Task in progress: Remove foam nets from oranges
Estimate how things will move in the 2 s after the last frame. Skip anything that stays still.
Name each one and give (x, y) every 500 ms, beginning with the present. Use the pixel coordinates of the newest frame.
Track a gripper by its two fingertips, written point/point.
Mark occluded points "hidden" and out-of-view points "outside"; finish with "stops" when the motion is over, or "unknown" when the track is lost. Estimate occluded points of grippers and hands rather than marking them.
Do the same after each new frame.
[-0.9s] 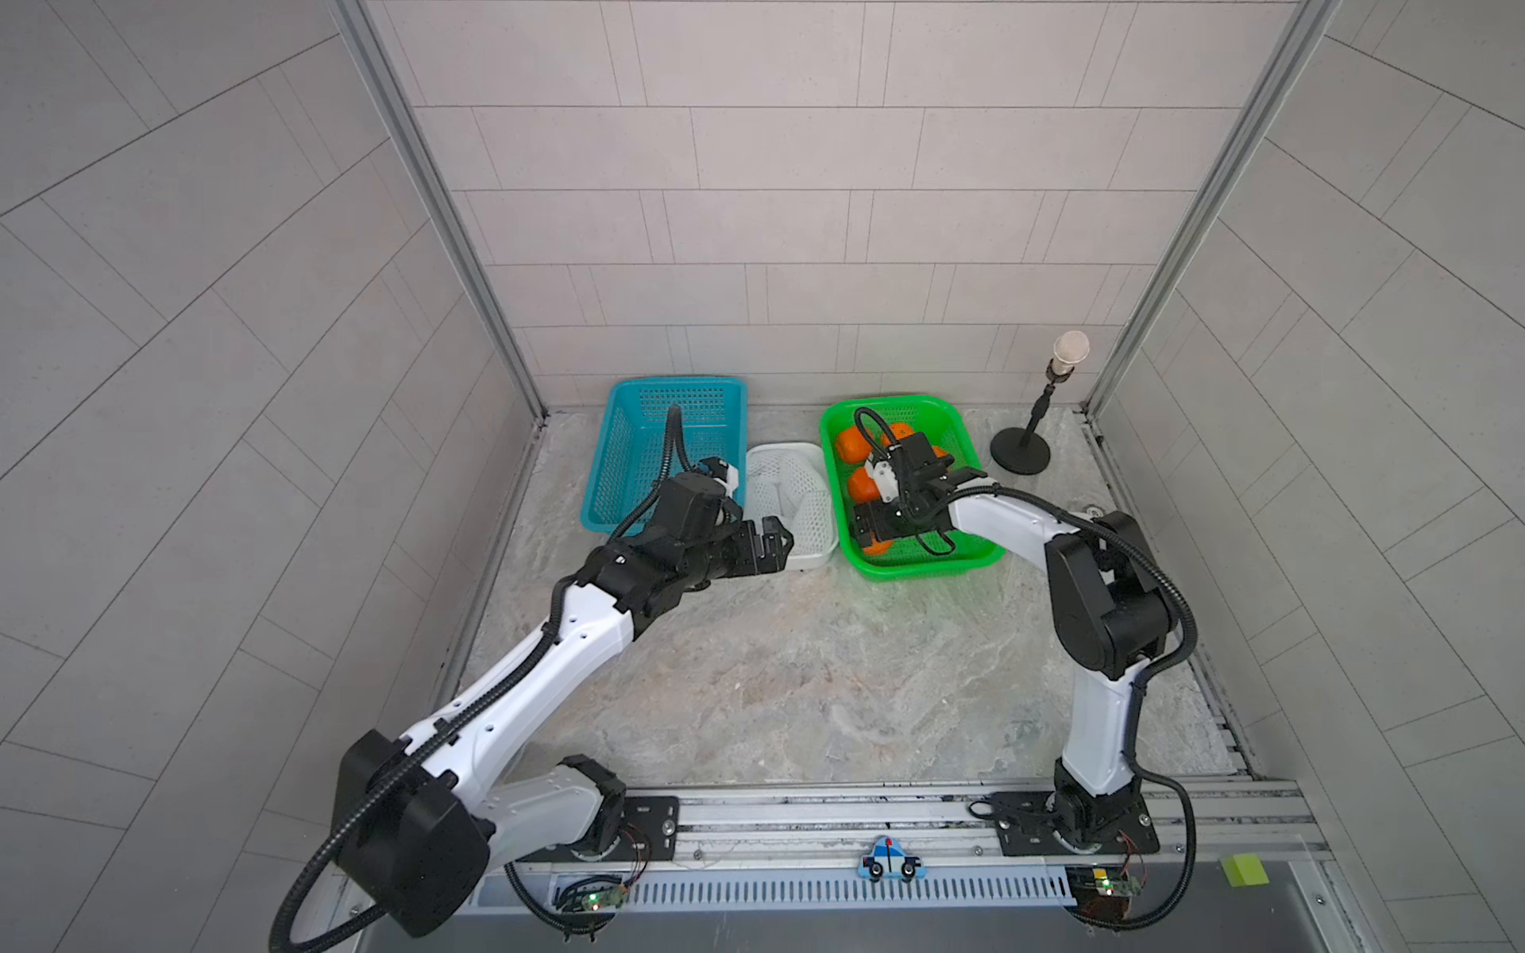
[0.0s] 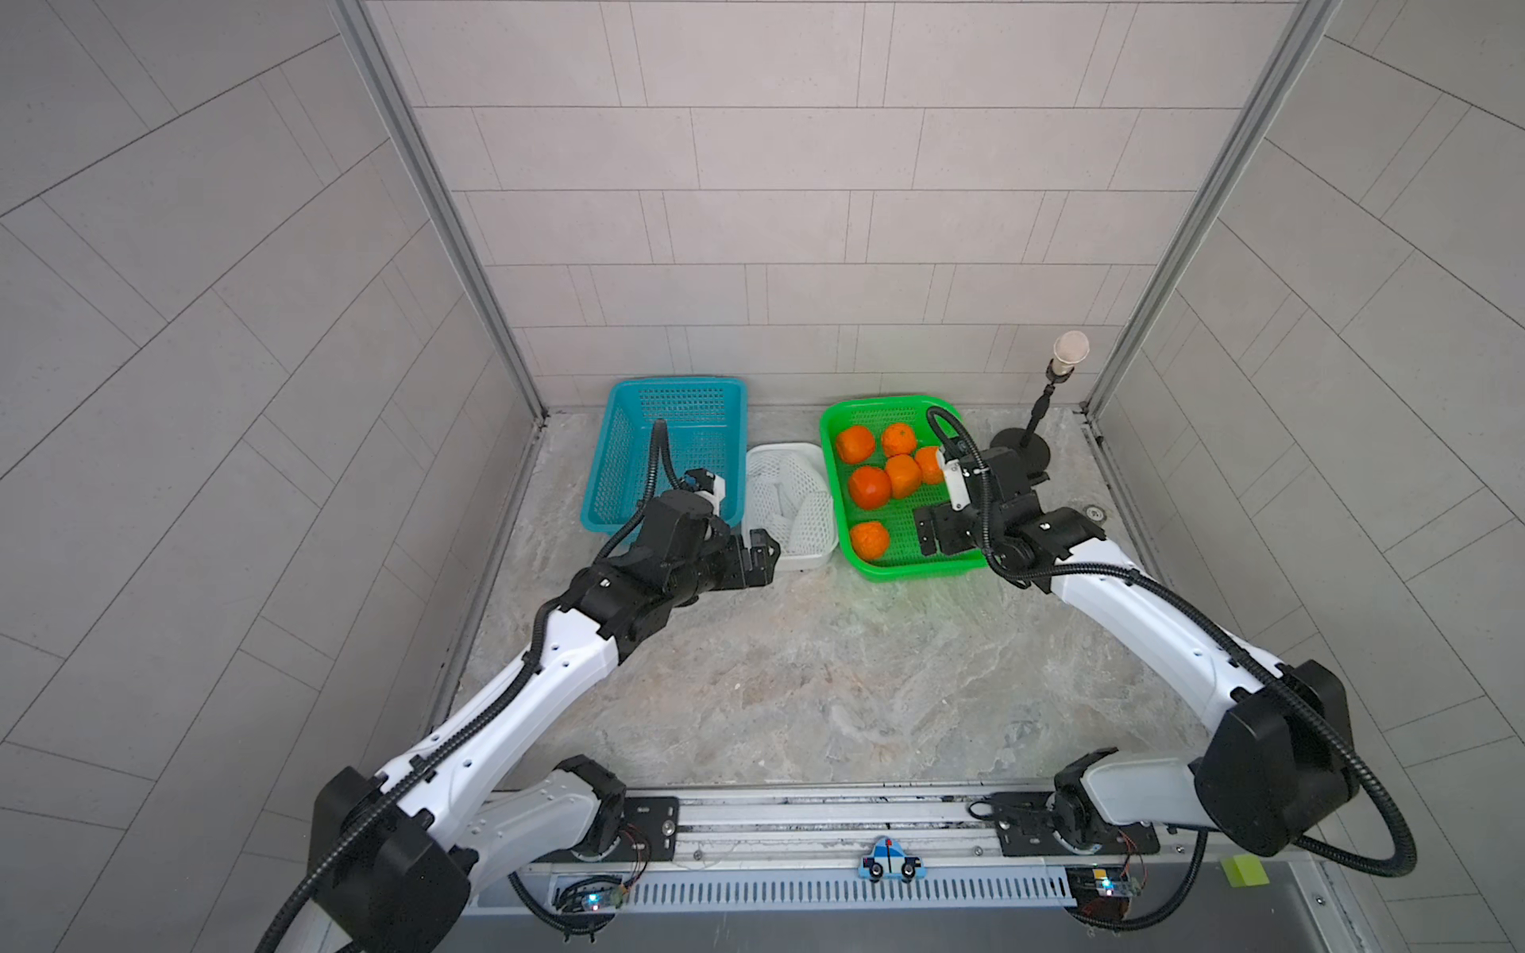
left gripper: (772, 572)/(765, 536) (627, 593)/(703, 582) (588, 577)/(678, 574) (583, 560)/(668, 553) (577, 554)/(661, 541)
right gripper: (922, 550)/(915, 512) (965, 594)/(1023, 575) (986, 588)/(1068, 580) (984, 560)/(1067, 556) (977, 547)/(1057, 540)

